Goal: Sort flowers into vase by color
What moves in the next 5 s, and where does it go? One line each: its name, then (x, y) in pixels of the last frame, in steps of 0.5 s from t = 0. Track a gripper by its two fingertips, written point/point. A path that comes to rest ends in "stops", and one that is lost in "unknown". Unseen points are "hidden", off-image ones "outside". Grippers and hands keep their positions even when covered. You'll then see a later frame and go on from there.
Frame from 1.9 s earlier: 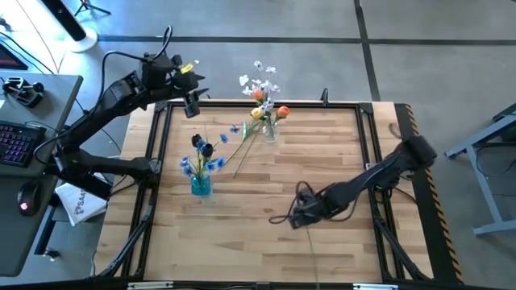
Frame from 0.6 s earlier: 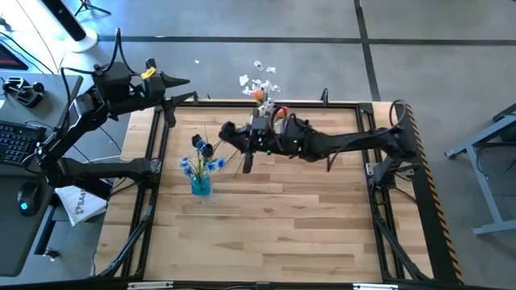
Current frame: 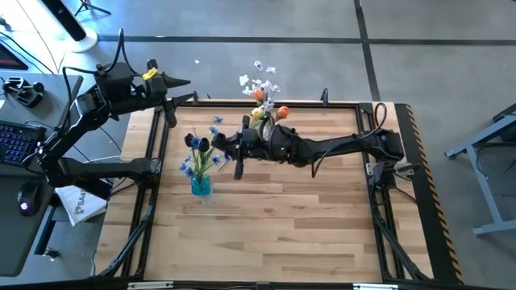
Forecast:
yellow rose: (246, 135) (246, 135) (246, 135) (246, 135) (246, 135) (246, 135) (246, 134) (246, 134) (237, 111) (223, 83) (214, 65)
robot's left gripper: (190, 83)/(194, 94) (190, 83)/(194, 94) (190, 85)/(194, 95) (190, 87)/(194, 97) (196, 110)/(200, 118) (219, 112)/(222, 118) (244, 115)/(246, 120) (250, 122)/(253, 127) (248, 121)/(248, 121) (223, 76)/(223, 76) (222, 63)/(222, 63)
robot's right gripper: (213, 143)/(213, 143) (211, 155)/(212, 150) (218, 166)/(221, 148) (230, 153)/(234, 133) (271, 127)/(279, 111) (292, 144)/(302, 134) (293, 146)/(304, 139) (293, 147)/(303, 140) (293, 147)/(303, 140) (286, 130)/(295, 121) (260, 109)/(266, 92)

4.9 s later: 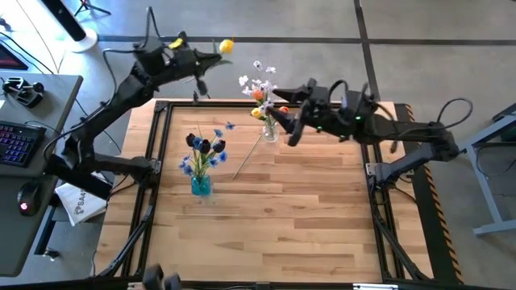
yellow rose: (213, 59) (221, 89) (231, 101) (244, 106) (262, 114) (279, 129) (293, 106) (286, 109) (280, 113) stops
robot's left gripper: (221, 56)/(221, 56) (228, 88)/(228, 88) (240, 103)/(240, 103) (245, 104)/(245, 105) (230, 82)/(231, 93) (215, 68)/(219, 79) (216, 71)/(219, 82) (216, 71)/(219, 82) (216, 71)/(219, 82) (216, 71)/(219, 82) (206, 76)/(211, 85)
robot's right gripper: (268, 108)/(274, 92) (241, 105)/(251, 87) (239, 109)/(246, 94) (242, 103)/(243, 101) (275, 88)/(275, 88) (290, 118)/(290, 118) (305, 91)/(305, 91) (288, 95)/(288, 95) (277, 98)/(279, 94) (275, 105)/(281, 93) (310, 79)/(313, 66)

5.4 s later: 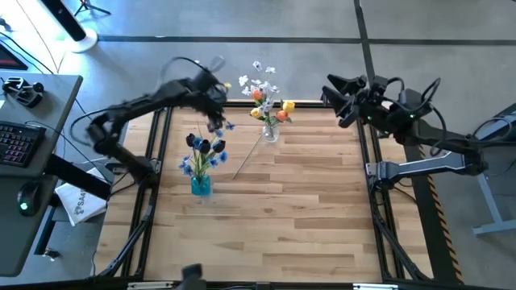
black tulip: (254, 144) (254, 144) (254, 144) (253, 142) (244, 122) (219, 87) (193, 84) (167, 82) (149, 86) (141, 89) (164, 89)
robot's left gripper: (223, 112)/(225, 119) (242, 127)/(244, 134) (253, 140)/(254, 147) (252, 142)/(254, 148) (237, 135)/(237, 136) (211, 90)/(211, 90) (211, 79)/(211, 79) (172, 94)/(172, 94) (138, 116)/(138, 116) (145, 108)/(145, 108) (167, 104)/(167, 104)
robot's right gripper: (323, 86)/(328, 76) (323, 93)/(328, 83) (325, 89)/(331, 81) (326, 88)/(331, 80) (325, 89)/(331, 81) (321, 92)/(327, 84) (278, 111)/(284, 98) (255, 108)/(262, 92) (260, 112)/(263, 98) (272, 110)/(274, 97) (273, 100)/(276, 88)

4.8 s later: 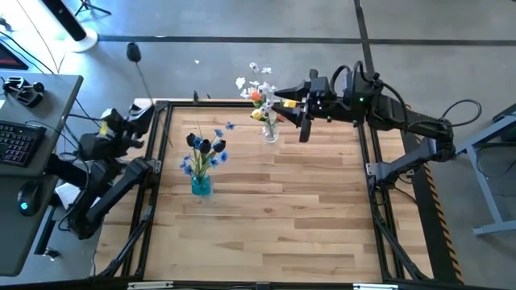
black tulip: (146, 85) (190, 95) (162, 96) (169, 107) (183, 121) (193, 135) (196, 141) (197, 146) (198, 151) (196, 155) (194, 157)
robot's left gripper: (155, 106)/(155, 106) (187, 113)/(187, 113) (156, 113)/(156, 113) (180, 129)/(180, 129) (187, 140)/(187, 140) (195, 151)/(195, 151) (196, 153)/(196, 153) (196, 156)/(196, 156) (199, 162)/(199, 162) (200, 161)/(198, 168) (195, 161)/(193, 171)
robot's right gripper: (272, 106)/(275, 94) (273, 97)/(277, 86) (273, 96)/(277, 86) (275, 90)/(280, 80) (276, 85)/(282, 77) (276, 84)/(282, 75) (277, 81)/(284, 73) stops

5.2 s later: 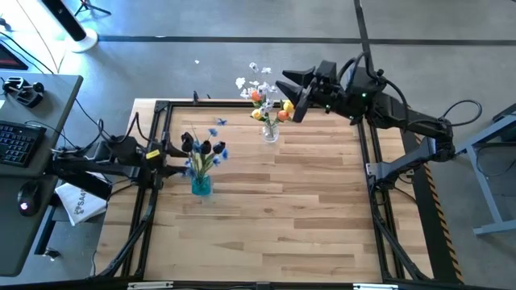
robot's left gripper: (192, 158)/(190, 169) (177, 139)/(179, 149) (202, 103)/(205, 113) (188, 116)/(188, 116) (170, 127)/(170, 127) (186, 138)/(186, 138) (180, 138)/(180, 138) stops
robot's right gripper: (277, 81)/(283, 72) (284, 94)/(288, 85) (301, 124)/(301, 114) (323, 133)/(322, 129) (339, 129)/(339, 129) (328, 138)/(328, 138) (341, 139)/(341, 139) (339, 151)/(339, 151) (329, 172)/(329, 172) (325, 171)/(325, 171) (325, 171)/(325, 171)

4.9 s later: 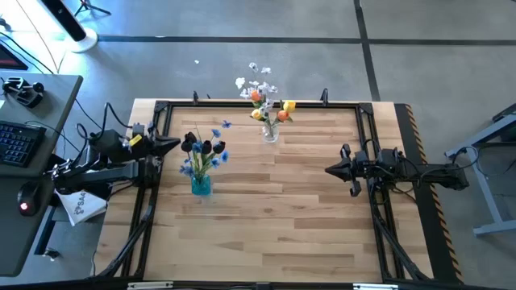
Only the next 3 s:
robot's left gripper: (181, 141)/(181, 141) (186, 153)/(186, 153) (202, 159)/(202, 159) (204, 156)/(204, 156) (204, 156)/(204, 156) (204, 165)/(204, 165) (204, 165)/(204, 165)

